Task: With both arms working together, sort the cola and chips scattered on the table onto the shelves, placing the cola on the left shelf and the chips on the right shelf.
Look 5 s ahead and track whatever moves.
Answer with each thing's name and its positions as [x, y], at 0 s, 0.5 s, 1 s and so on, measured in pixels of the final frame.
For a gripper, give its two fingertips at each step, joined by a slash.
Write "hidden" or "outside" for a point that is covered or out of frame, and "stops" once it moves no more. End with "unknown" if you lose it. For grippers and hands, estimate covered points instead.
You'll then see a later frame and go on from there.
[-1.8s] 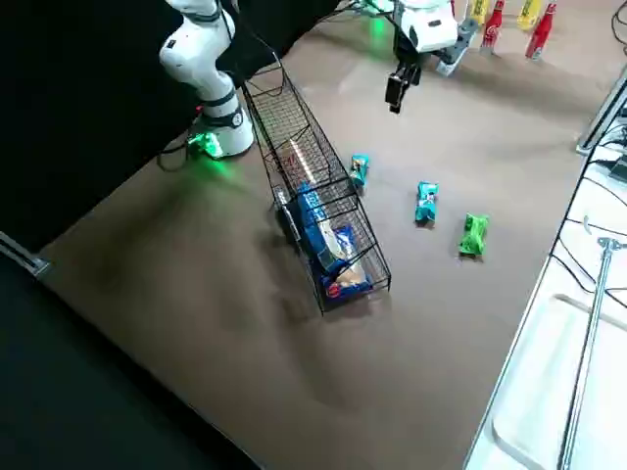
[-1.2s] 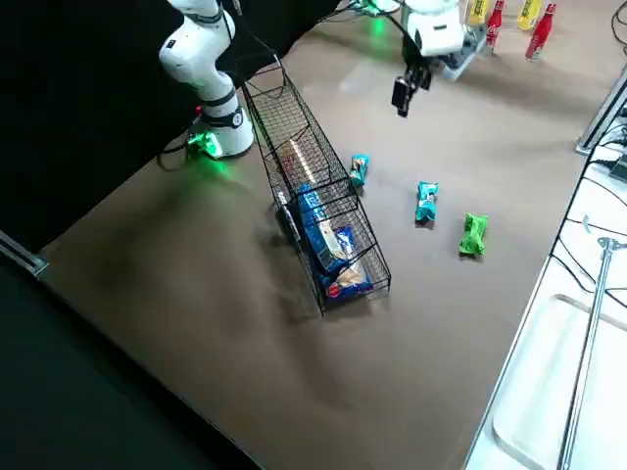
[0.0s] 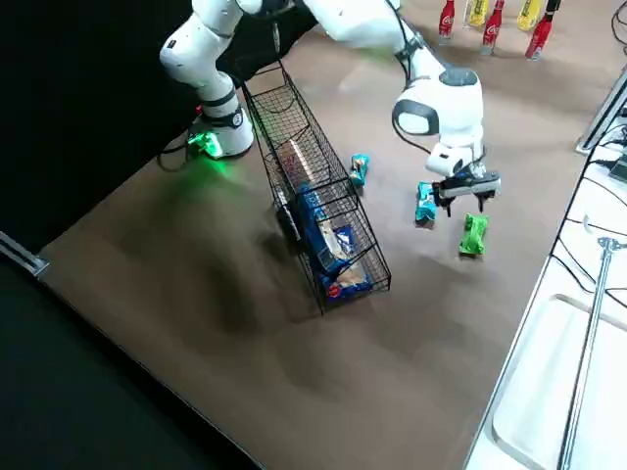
green chip bag: [474, 235] [476, 236] [478, 236] [477, 235] [437, 197] [396, 160] [363, 138] [341, 140] [319, 143] [308, 147] [309, 152]
robot's left gripper: [551, 18]/[557, 8] [552, 15]/[556, 5] [553, 10]/[556, 2] [549, 12]/[552, 5] [546, 13]/[549, 6] [547, 12]/[548, 9] outside outside [550, 6]/outside [553, 10]/[556, 1] [552, 11]/[554, 4]
robot's right gripper: [449, 212]/[479, 207] [464, 229]/[493, 225] [467, 237]/[491, 233] [481, 236]/[483, 235] [474, 218]/[477, 218] [428, 169]/[430, 168] [355, 116]/[357, 116] [316, 107]/[319, 107] [302, 127]/[304, 127] [311, 145]/[313, 145] [311, 151]/[314, 151]

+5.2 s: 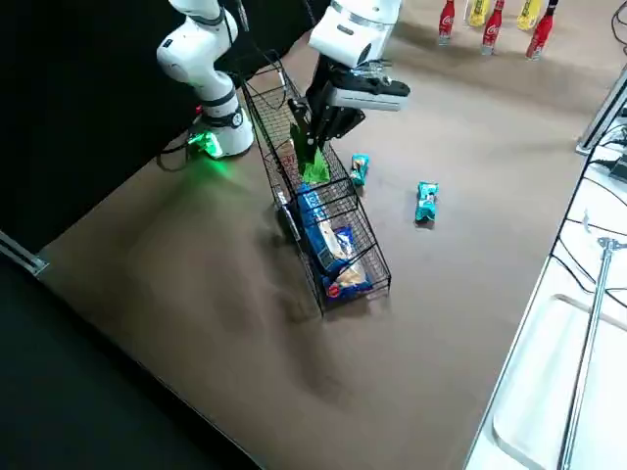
teal chip bag: [426, 202] [426, 202] [426, 202] [426, 202] [426, 202] [426, 202] [426, 202] [426, 202] [426, 202] [425, 202] [419, 184]
red cola bottle: [541, 32] [544, 19] [547, 5] hidden hidden hidden hidden hidden hidden hidden hidden
robot's left gripper: [551, 12]/[553, 5] [552, 11]/[553, 7] outside outside outside outside outside outside outside outside outside
robot's right gripper: [311, 153]/[314, 153] [304, 153]/[321, 153] [301, 144]/[324, 144] [315, 129]/[338, 127] [306, 127]/[329, 125] [309, 110]/[333, 108] [361, 135]/[384, 133] [399, 174]/[421, 176] [416, 190]/[439, 193] [415, 198]/[436, 201] [418, 202]/[430, 204]

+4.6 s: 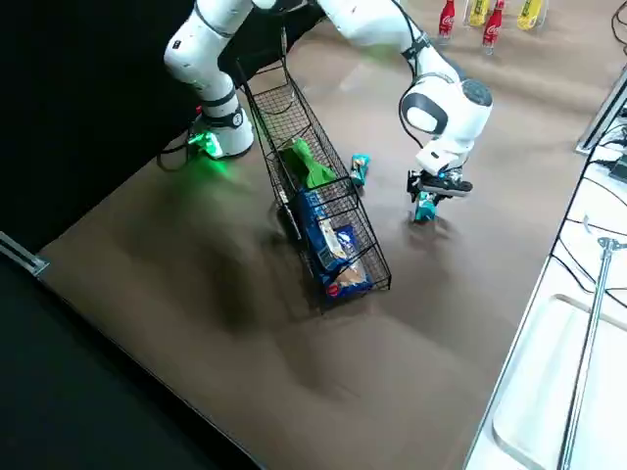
teal chip bag: [425, 202] [417, 180] [410, 158] [356, 97] [324, 84] [307, 96] [295, 105] [297, 107] [294, 114] [291, 121] [289, 125]
robot's left gripper: outside outside [508, 8]/outside [502, 13]/[507, 6] [498, 12]/[502, 5] [498, 12]/[501, 7] [505, 8]/[507, 4] outside outside outside outside
robot's right gripper: [414, 199]/[435, 202] [420, 201]/[429, 203] [412, 176]/[419, 177] [354, 97]/[362, 98] [315, 81]/[323, 83] [291, 102]/[300, 104] [289, 106]/[302, 110] [287, 107]/[302, 110] [287, 107]/[305, 110] [307, 90]/[324, 92] [356, 95]/[376, 97]

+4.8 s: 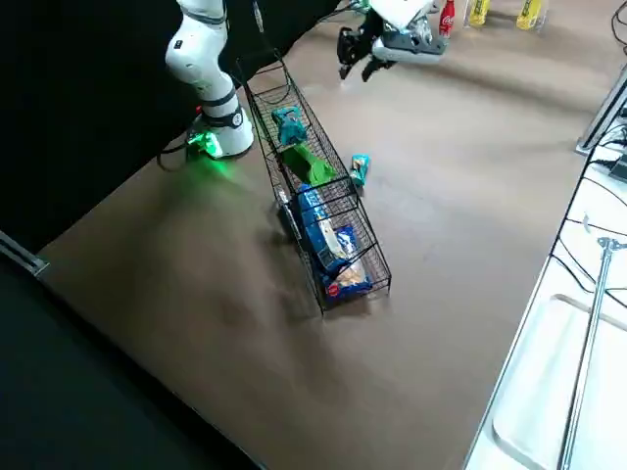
teal chip bag: [359, 170] [359, 170] [359, 170] [358, 171] [358, 171] [369, 144] [381, 117] [339, 95] [290, 73] [283, 86] [280, 92]
robot's left gripper: outside outside outside outside outside outside outside [449, 1]/outside stops
robot's right gripper: [344, 76]/[363, 78] [361, 136]/[378, 140] [350, 151]/[365, 155] [351, 162]/[367, 166] [351, 165]/[364, 168] [365, 167]/[368, 168] [384, 128]/[386, 129] [321, 44]/[324, 45] [286, 61]/[288, 61] [284, 84]/[287, 84] [271, 82]/[292, 87]

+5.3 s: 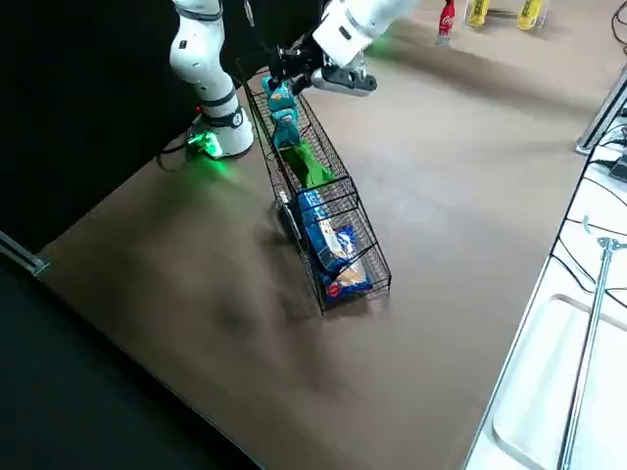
robot's left gripper: [449, 0]/outside outside outside outside outside outside outside outside outside stops
robot's right gripper: [272, 86]/[294, 90] [329, 92]/[351, 87] [380, 90]/[401, 77] [378, 107]/[397, 88] [386, 103]/[404, 76] [381, 85]/[396, 59] [369, 81]/[384, 56] [374, 82]/[390, 59] [382, 78]/[396, 54] [383, 77]/[397, 54] [387, 79]/[401, 56]

